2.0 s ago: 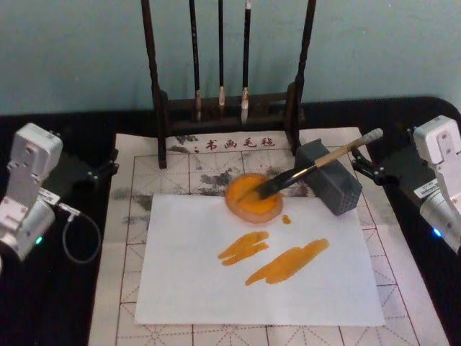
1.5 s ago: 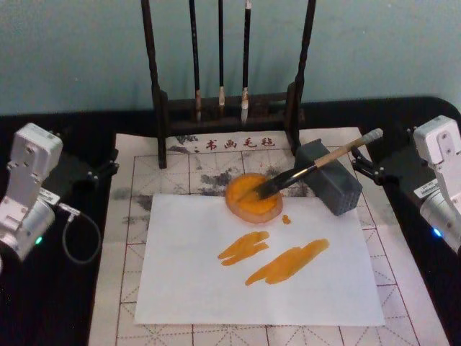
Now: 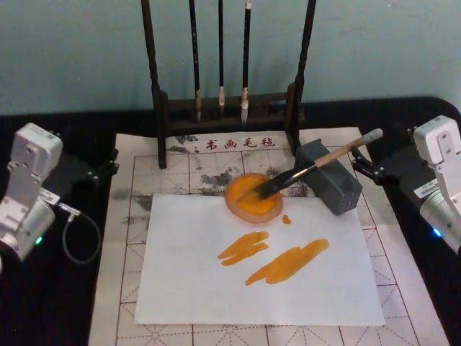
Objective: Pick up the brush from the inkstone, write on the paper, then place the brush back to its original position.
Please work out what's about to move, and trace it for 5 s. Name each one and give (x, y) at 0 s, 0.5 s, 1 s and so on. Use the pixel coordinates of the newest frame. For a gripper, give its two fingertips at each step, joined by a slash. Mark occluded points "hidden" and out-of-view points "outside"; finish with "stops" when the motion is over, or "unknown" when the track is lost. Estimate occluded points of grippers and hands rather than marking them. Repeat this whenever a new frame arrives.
robot's right gripper: (355, 147)/(396, 123) (355, 147)/(396, 123) (361, 143)/(405, 121) (373, 142)/(415, 134) (369, 144)/(400, 150) (360, 135)/(381, 147) (351, 129)/(367, 146) (355, 128)/(363, 149) stops

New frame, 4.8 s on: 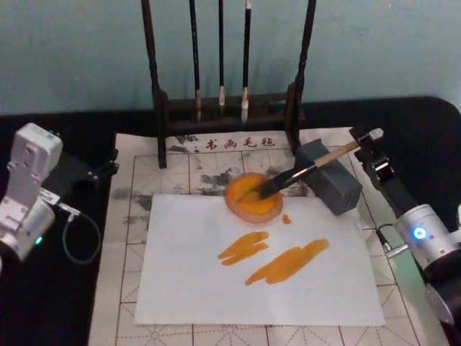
large calligraphy brush with wooden handle: (308, 167) (308, 167) (308, 167) (308, 167) (309, 167) (311, 163) (313, 159) (318, 164) (325, 175) (332, 187) (331, 194)
robot's right gripper: (357, 128)/(362, 150) (357, 128)/(362, 151) (357, 129)/(362, 150) (358, 132)/(361, 146) (360, 139)/(361, 143) (360, 139)/(361, 143) (364, 136)/(364, 141) (377, 125)/(376, 130) (391, 131)/(391, 135) (394, 146)/(395, 149) (376, 155)/(378, 158)

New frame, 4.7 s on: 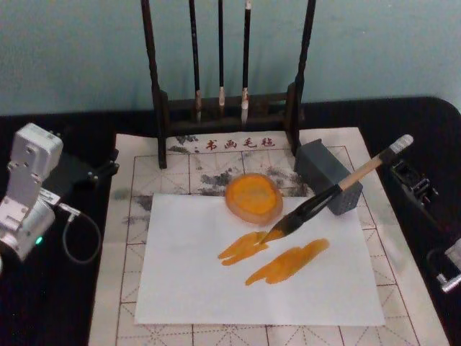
large calligraphy brush with wooden handle: (334, 191) (329, 195) (325, 199) (324, 200) (328, 201) (337, 199) (347, 197) (357, 194) (366, 185) (366, 180) (359, 174)
robot's right gripper: (386, 151)/(387, 154) (374, 157)/(376, 159) (372, 159)/(374, 161) (369, 161)/(372, 162) (373, 162)/(376, 163) (385, 161)/(388, 162) (398, 160)/(400, 162) (407, 159)/(409, 161) (421, 149)/(423, 151) (421, 146)/(423, 148) (415, 141)/(416, 144)

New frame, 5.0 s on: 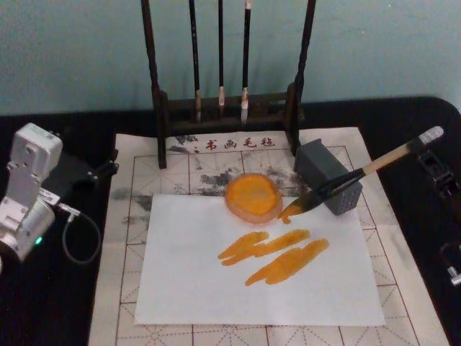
large calligraphy brush with wooden handle: (359, 174) (346, 160) (329, 156) (317, 156) (312, 158) (309, 160) stops
robot's right gripper: (415, 141)/(416, 144) (403, 131)/(403, 135) (385, 130)/(385, 134) (369, 130)/(370, 134) (362, 132)/(363, 136) (358, 135)/(359, 139) stops

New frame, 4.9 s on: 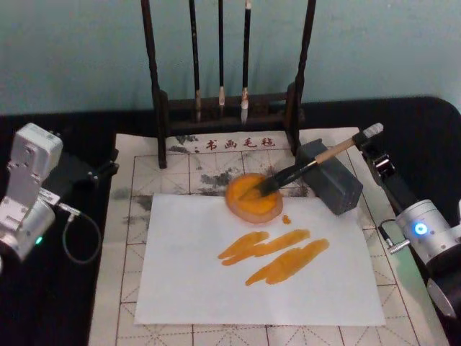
robot's right gripper: (360, 134)/(361, 138) (359, 135)/(361, 139) (359, 134)/(361, 138) (357, 129)/(361, 141) (356, 125)/(363, 146) (364, 122)/(371, 143) (362, 154)/(394, 157) (370, 167)/(407, 165) stops

